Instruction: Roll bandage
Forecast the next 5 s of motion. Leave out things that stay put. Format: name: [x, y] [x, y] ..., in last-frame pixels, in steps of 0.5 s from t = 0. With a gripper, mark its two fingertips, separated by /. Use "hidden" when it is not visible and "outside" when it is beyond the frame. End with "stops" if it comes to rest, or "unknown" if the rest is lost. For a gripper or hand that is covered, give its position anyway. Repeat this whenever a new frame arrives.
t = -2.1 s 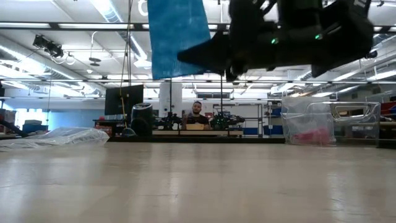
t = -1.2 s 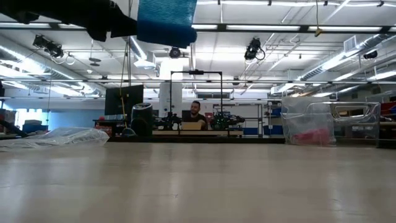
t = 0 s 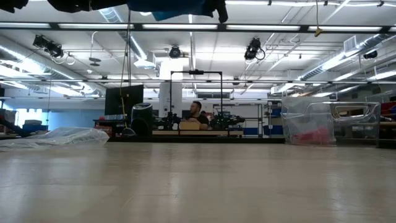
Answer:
blue bandage: [170, 5] [170, 23] [171, 42] [172, 53] [174, 49] [176, 39] [179, 28] [179, 22] [182, 12] [179, 11] [187, 20]
robot's left gripper: outside outside [143, 0]/[143, 0] [148, 5]/[148, 5] outside outside outside outside outside [166, 21]/[166, 21] [171, 27]/[171, 27]
robot's right gripper: [171, 4]/[178, 12] [169, 5]/[179, 21] [176, 3]/[183, 12] [221, 54]/[222, 57] [247, 64]/[244, 69] [234, 69]/[232, 75] [207, 65]/[207, 74] [185, 48]/[189, 59] [183, 31]/[183, 31] outside outside

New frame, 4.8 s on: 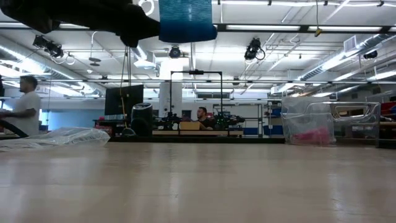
blue bandage: [187, 22] [187, 17] [186, 20] [185, 20] [179, 12] [177, 5] [178, 4] [180, 4] stops
robot's left gripper: [170, 30]/[170, 30] [169, 21]/[169, 21] [165, 19]/[165, 19] [164, 18]/[164, 18] [163, 7]/[163, 7] outside outside outside outside outside [170, 8]/[170, 7]
robot's right gripper: outside outside [174, 2]/[180, 10] outside/[203, 2] [241, 42]/[239, 47] [240, 53]/[237, 61] [223, 34]/[223, 47] outside/[208, 8] [193, 1]/[196, 16] [182, 3]/[182, 4] outside

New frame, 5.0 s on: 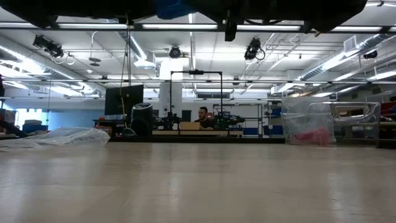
blue bandage: [183, 4] [192, 16] [192, 26] [187, 52] [186, 107] [186, 131] [196, 113] [197, 84] [188, 59] [181, 20] [180, 13]
robot's left gripper: [170, 8]/[170, 7] [177, 25]/[177, 25] [174, 30]/[174, 30] [167, 53]/[167, 54] [169, 96]/[169, 96] [170, 120]/[170, 120] [176, 100]/[176, 100] [174, 77]/[174, 77] [166, 56]/[166, 56] [160, 19]/[160, 19] [159, 8]/[159, 7]
robot's right gripper: outside [183, 0]/[184, 3] outside/[186, 11] [184, 31]/[190, 44] [188, 70]/[195, 79] [187, 73]/[194, 81] [187, 64]/[193, 71] [192, 41]/[197, 49] [193, 21]/[198, 30] [221, 49]/[225, 52] [204, 21]/[207, 36]

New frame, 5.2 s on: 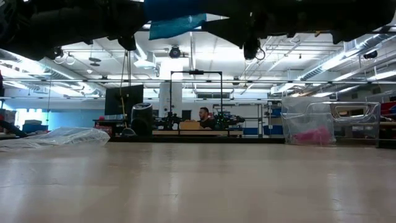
blue bandage: [179, 10] [180, 11] [185, 21] [193, 63] [201, 104] [207, 131] [208, 135] [208, 138] [207, 140] stops
robot's left gripper: [159, 8]/[159, 8] [160, 9]/[160, 9] [164, 25]/[164, 25] [178, 58]/[178, 58] [178, 108]/[178, 108] [178, 139]/[178, 139] [177, 144]/[177, 144] [175, 151]/[175, 151] [165, 148]/[166, 151] [160, 120]/[160, 120] [185, 126]/[185, 128]
robot's right gripper: [198, 9]/[200, 27] [194, 22]/[196, 31] [196, 12]/[196, 13] [196, 24]/[196, 24] [216, 90]/[216, 90] [228, 136]/[229, 137] [199, 98]/[200, 99] [195, 133]/[195, 133] [194, 134]/[194, 134] [194, 135]/[194, 135] [199, 142]/[199, 142]

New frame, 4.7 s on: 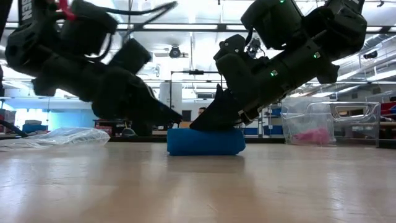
clear plastic bag: [56, 139] [56, 139] [56, 139] [56, 139] [59, 139] [61, 139] [65, 138] [74, 135] [149, 105] [197, 93] [204, 95]
robot's left gripper: [180, 120]/[180, 120] [182, 131]/[182, 133] [177, 136]/[177, 139] [101, 115]/[95, 116] [27, 125]/[13, 132] [33, 135]/[19, 146] [48, 132]/[37, 142] [66, 141]/[66, 141] [152, 72]/[152, 72] [195, 64]/[195, 64] [194, 68]/[194, 68]
robot's right gripper: [196, 138]/[196, 138] [199, 136]/[199, 136] [195, 97]/[196, 98] [196, 98]/[197, 100] [197, 99]/[198, 100] [196, 98]/[198, 100] [196, 98]/[198, 99] [198, 96]/[198, 97] [193, 53]/[195, 56] [198, 50]/[202, 47] [199, 54]/[199, 49]

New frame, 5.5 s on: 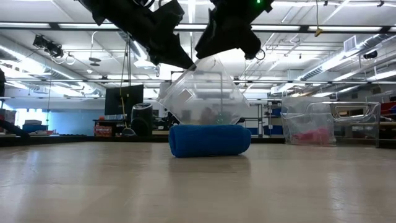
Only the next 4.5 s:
clear plastic bag: [204, 96] [206, 97] [209, 98] [210, 99] [208, 97] [210, 98] [210, 99] [205, 97] [206, 101] [207, 105]
robot's left gripper: [194, 69]/[194, 69] [198, 74]/[198, 74] [203, 70]/[203, 70] [203, 71]/[203, 71] [204, 70]/[204, 70] [203, 72]/[203, 72] [203, 71]/[203, 71] [204, 71]/[204, 71] [200, 75]/[201, 75] [196, 79]/[198, 78]
robot's right gripper: [197, 58]/[196, 52] [201, 67]/[199, 60] [209, 73]/[206, 68] [204, 64]/[202, 58] [210, 81]/[208, 76] [212, 76]/[212, 76] [202, 71]/[200, 64] [208, 79]/[208, 78] stops

